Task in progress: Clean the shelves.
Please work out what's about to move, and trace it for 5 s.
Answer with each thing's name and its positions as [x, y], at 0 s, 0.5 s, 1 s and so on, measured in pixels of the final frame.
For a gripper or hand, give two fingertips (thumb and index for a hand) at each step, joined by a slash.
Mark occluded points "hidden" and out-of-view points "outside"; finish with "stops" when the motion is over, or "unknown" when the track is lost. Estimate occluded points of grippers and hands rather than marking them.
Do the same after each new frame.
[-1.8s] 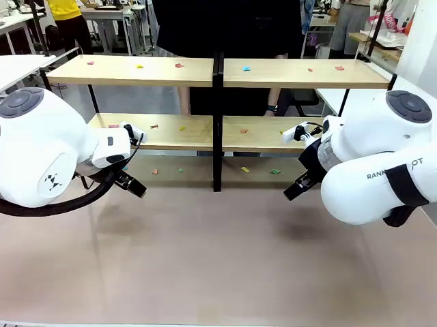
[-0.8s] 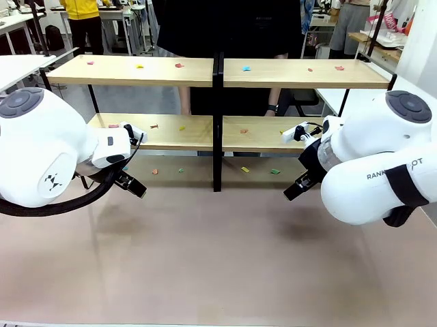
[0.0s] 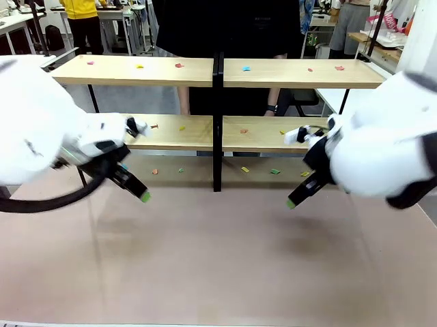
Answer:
turquoise microfiber duster: hidden hidden hidden [258, 94] [267, 22] [277, 7] [299, 10] [317, 14] [317, 14] [313, 13] [312, 14]
left gripper: [147, 200]/[145, 194] outside outside outside [1, 42]/[1, 34] stops
right gripper: [289, 206]/[292, 201] outside outside outside outside outside outside outside [423, 22]/[420, 0] [398, 30]/[393, 0] [344, 50]/[340, 1]
hand on the right: [262, 125]/[265, 135] [262, 125]/[265, 135] [261, 118]/[262, 127] [259, 105]/[257, 113] [265, 12]/[270, 19] [279, 1]/[285, 7] [291, 15]/[300, 24] [298, 25]/[306, 33] [297, 25]/[306, 32] stops

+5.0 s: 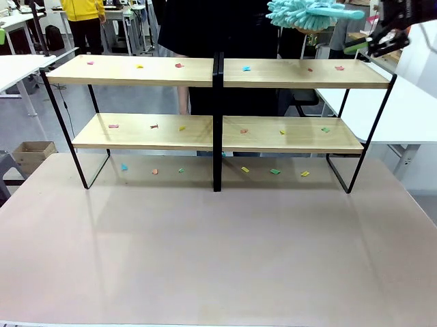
turquoise microfiber duster: [312, 14] [312, 15] [311, 13] [309, 10] [324, 13] [339, 15] [354, 17] [370, 20] [394, 90] [410, 156] [413, 169]
turquoise microfiber duster: [213, 142] [213, 142] [215, 141] [216, 140] [217, 134] [218, 127] [218, 120] [219, 113] [220, 108] [205, 58] [192, 26]
right gripper: [344, 50]/[340, 1] [326, 39]/[326, 0] [323, 29]/[323, 3] [320, 20]/[320, 6] outside outside outside outside outside outside outside
hand on the left: outside outside outside outside outside outside outside [209, 111]/[206, 119] outside [179, 8]/[173, 21] [182, 6]/[174, 18]
hand on the right: [294, 25]/[302, 31] [296, 27]/[305, 33] [297, 24]/[305, 30] [299, 21]/[306, 27] [282, 41]/[287, 47] [266, 61]/[269, 67] [249, 82]/[251, 87] [233, 102]/[232, 107] [225, 110]/[225, 117] [260, 116]/[263, 124] [274, 121]/[277, 129]

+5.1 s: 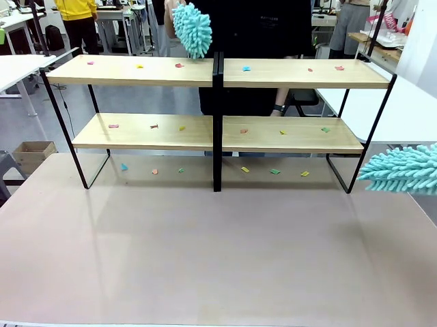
turquoise microfiber duster: [412, 170] [412, 170] [414, 161] [389, 133] [401, 154] [392, 165] [365, 160] [329, 146] [319, 70] [309, 68] [298, 66]
turquoise microfiber duster: [190, 26] [166, 37] [106, 37] [92, 40] [93, 35] [163, 58] [193, 103] [193, 140] hidden hidden hidden
pink paper scrap: [90, 63] [90, 63] hidden hidden [108, 117] stops
yellow paper scrap: [139, 66] [139, 66] hidden [76, 104] [98, 164] stops
red paper scrap: [179, 65] [155, 68] [72, 67] [51, 67] [57, 176] stops
right gripper: outside outside outside outside outside outside outside [396, 168]/[395, 158] [387, 107]/[385, 98] [360, 99]/[360, 90] [333, 91]/[334, 82]
hand on the left: [184, 5]/[175, 16] [166, 13]/[156, 15] [135, 22]/[125, 16] [124, 28]/[115, 19] [126, 28]/[117, 18] [156, 42]/[152, 44] outside outside [184, 143]/[181, 148] [178, 110]/[174, 116] [172, 77]/[167, 83]
hand on the right: [270, 121]/[273, 129] [265, 121]/[268, 130] [265, 121]/[268, 130] [264, 122]/[266, 131] [262, 123]/[265, 131] [263, 122]/[266, 131] outside outside [268, 151]/[271, 156] outside outside

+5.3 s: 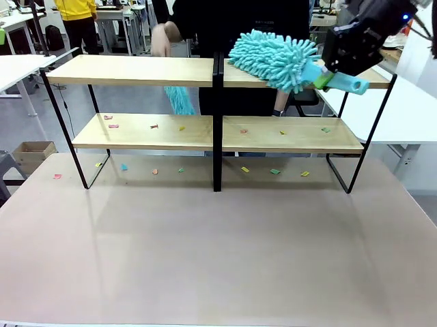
turquoise microfiber duster: [292, 65] [353, 62] [376, 42] [390, 17] [390, 20] [386, 29] [383, 39] [387, 55] [393, 119] [399, 143] [398, 158]
turquoise microfiber duster: [175, 89] [187, 96] [156, 99] [114, 102] [129, 112] [157, 125] [185, 137] hidden hidden [200, 140] [188, 105]
pink paper scrap: [113, 126] [113, 126] [96, 144] [74, 166] [70, 171] stops
reddish paper scrap: [154, 126] [154, 126] hidden hidden hidden hidden [74, 175] stops
right gripper: [317, 86]/[319, 78] [373, 88]/[375, 79] outside outside outside outside outside outside outside outside outside
hand on the left: [168, 57]/[163, 64] [182, 59]/[174, 66] outside outside outside outside [190, 147]/[187, 153] [187, 149]/[183, 154] [190, 148]/[188, 155] [194, 123]/[190, 131] [185, 72]/[179, 78]
hand on the right: outside [266, 122]/[268, 131] [264, 122]/[267, 131] [263, 123]/[265, 131] [262, 122]/[265, 131] [262, 122]/[265, 131] [262, 122]/[264, 131] [267, 146]/[272, 151] [272, 150]/[275, 155] [269, 128]/[272, 136] [275, 123]/[278, 131]

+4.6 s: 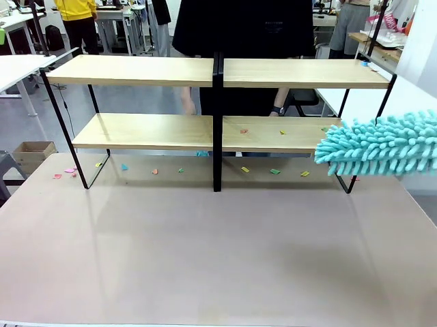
turquoise microfiber duster: [399, 145] [397, 161] [391, 155] [369, 83] [362, 46] [395, 63] [401, 43] [381, 38] [384, 75] [395, 134] [402, 201]
turquoise microfiber duster: [200, 140] [185, 97] [190, 149] [151, 148] [121, 146] [127, 144] [168, 128] [193, 137] hidden hidden hidden
yellow paper scrap: [98, 164] [98, 164] [98, 164] [98, 164] hidden [85, 164] stops
small red paper scrap: [374, 71] [374, 71] [374, 71] [374, 71] [374, 71] hidden [349, 129] [349, 129] hidden hidden [349, 129]
blue paper scrap: [124, 167] [124, 167] [124, 167] hidden hidden [88, 161] stops
orange paper scrap: [155, 172] [155, 172] [155, 172] [121, 173] [91, 171] [84, 170] stops
green paper scrap: [181, 170] [181, 170] [178, 170] hidden hidden [89, 163] stops
right gripper: outside outside outside outside [403, 68]/[406, 70] [425, 86]/[428, 80] [427, 71]/[431, 73] [404, 68]/[409, 72] outside outside outside
hand on the left: [195, 117]/[190, 125] [182, 61]/[176, 67] [192, 112]/[184, 114] [171, 113]/[160, 116] [156, 114]/[143, 116] [160, 114]/[144, 114] [182, 109]/[168, 108] [193, 116]/[185, 122] [192, 133]/[187, 140] [188, 148]/[186, 154] [190, 137]/[186, 144]
hand on the right: [268, 123]/[271, 131] [277, 123]/[280, 131] [270, 119]/[273, 127] [271, 119]/[274, 128] [273, 119]/[275, 128] [273, 120]/[276, 129] [272, 121]/[275, 130] [270, 121]/[273, 130] outside outside [270, 142]/[274, 148]

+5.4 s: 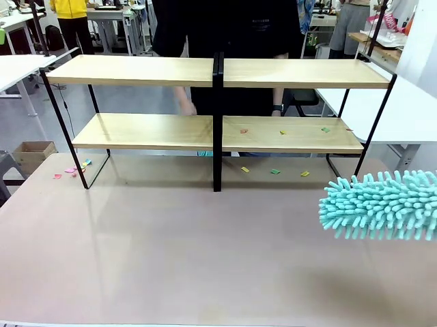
turquoise microfiber duster: [402, 206] [402, 206] [402, 206] [402, 206] [401, 202] [390, 195] [386, 207] [358, 212] [324, 208] [308, 201] [299, 192]
turquoise microfiber duster: [203, 140] [236, 81] [234, 97] [280, 104] [320, 103] [280, 99] [217, 125] hidden hidden hidden [188, 140]
small red paper scrap: [349, 129] [349, 129] [349, 129] [349, 129] [349, 159] hidden [349, 167] stops
yellow paper scrap: [283, 132] [283, 132] [283, 132] hidden hidden hidden [365, 174] [365, 174] [365, 174] [365, 174] hidden
green paper scrap: [326, 129] [326, 129] [326, 129] [326, 129] hidden [354, 160] [354, 160] [354, 160] [354, 160] [354, 160] hidden
right gripper: outside outside outside outside outside outside outside outside [376, 224]/[376, 215] [343, 225]/[346, 217] [328, 217]/[333, 211]
hand on the left: [196, 114]/[192, 121] [213, 55]/[209, 62] [238, 58]/[238, 64] [264, 62]/[269, 64] [282, 64]/[290, 65] [246, 84]/[243, 87] outside outside [191, 151]/[188, 155] [188, 151]/[184, 155] outside
hand on the right: [270, 123]/[272, 131] [271, 121]/[274, 130] [279, 120]/[282, 128] outside [279, 119]/[282, 127] [278, 120]/[281, 128] [274, 120]/[277, 129] outside outside [268, 143]/[271, 149] [265, 123]/[268, 132]

